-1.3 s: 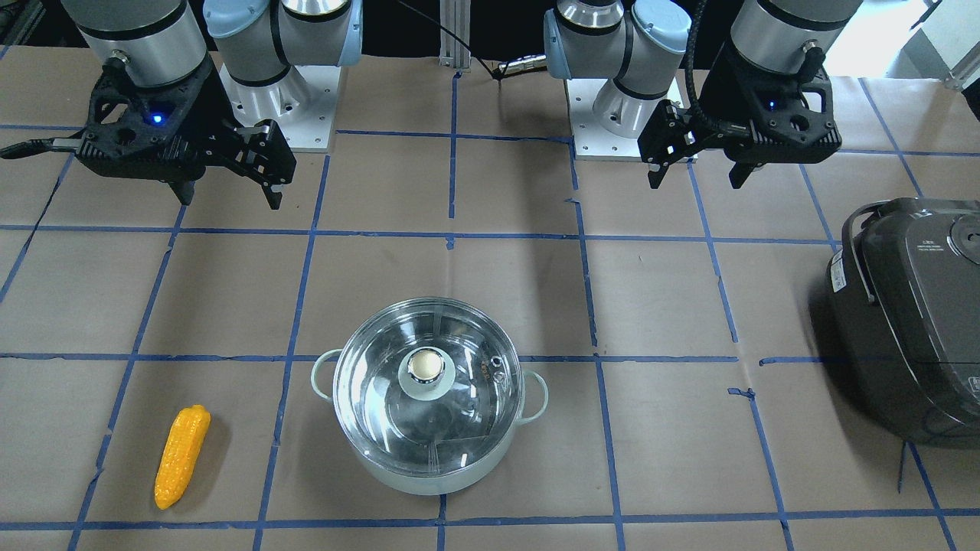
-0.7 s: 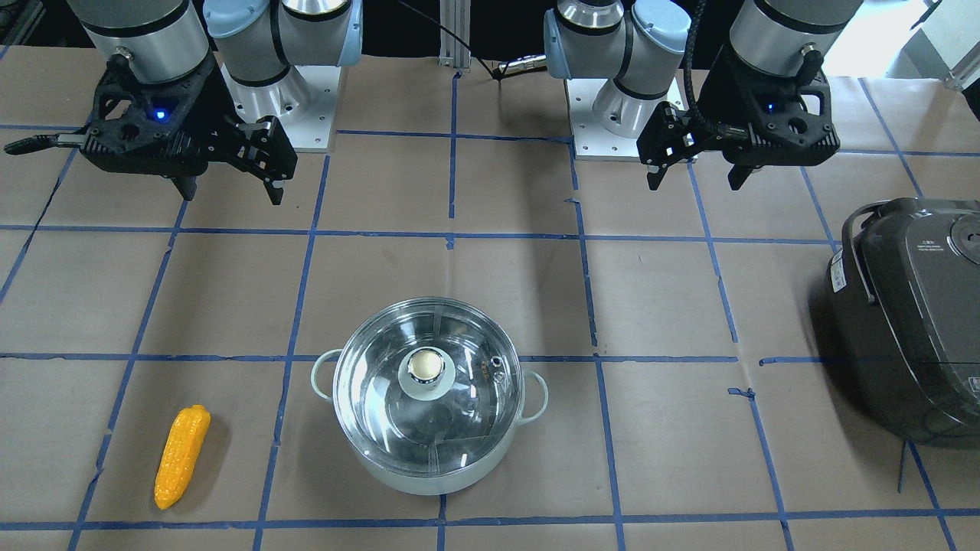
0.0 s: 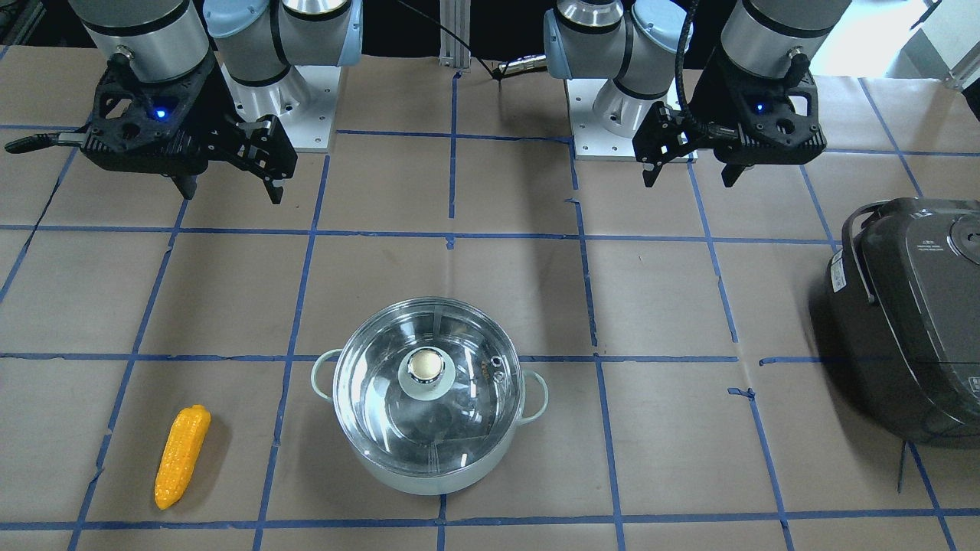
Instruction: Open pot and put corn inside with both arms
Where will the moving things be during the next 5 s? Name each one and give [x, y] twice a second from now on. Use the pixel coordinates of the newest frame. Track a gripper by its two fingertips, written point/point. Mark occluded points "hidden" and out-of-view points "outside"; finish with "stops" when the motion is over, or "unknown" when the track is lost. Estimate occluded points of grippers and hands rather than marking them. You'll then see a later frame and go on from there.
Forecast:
glass pot lid with knob: [427, 384] [427, 384] [427, 384] [427, 384] [429, 384] [431, 384] [459, 388] [556, 403] [652, 418] [704, 429] [697, 433]
robot's left gripper: [721, 186]/[649, 185] [664, 258]/[589, 258] [533, 314]/[457, 313] [470, 350]/[397, 353] [460, 363]/[389, 366] [444, 371]/[405, 373] [472, 350]/[431, 348] [678, 357]/[635, 354] [738, 403]/[703, 401] [724, 427]/[693, 425] [740, 418]/[687, 414]
robot's right gripper: [276, 199]/[197, 195] [277, 199]/[198, 195] [277, 199]/[198, 195] [277, 198]/[198, 194] [276, 198]/[197, 194] [276, 198]/[197, 194] [271, 199]/[192, 194] [168, 218]/[88, 206] [123, 329]/[48, 317] [166, 422]/[102, 416] [196, 446]/[139, 442]

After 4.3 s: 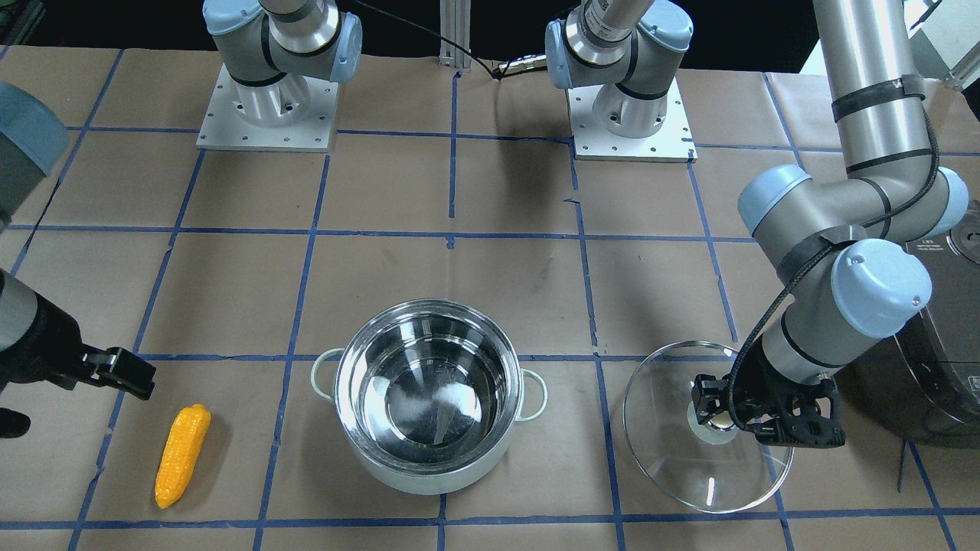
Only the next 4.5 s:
yellow corn cob: [182, 455] [182, 455] [182, 455] [240, 432] [321, 401] [385, 386] [425, 394] [436, 400] stops
robot's left gripper: [732, 420]/[700, 418] [727, 426]/[689, 423] [744, 382]/[681, 376] [706, 274]/[635, 265] [700, 243]/[628, 233] [708, 223]/[633, 212] [711, 210]/[636, 200] [710, 200]/[636, 190] [728, 204]/[654, 197] [731, 202]/[657, 196]
robot's right gripper: [146, 390]/[77, 381] [186, 441]/[129, 436] [200, 448]/[149, 444] [197, 445]/[171, 444] [297, 391]/[266, 392] [423, 359]/[394, 360] [450, 385]/[424, 387] [453, 390]/[419, 393] [413, 339]/[345, 340] [299, 231]/[227, 229]

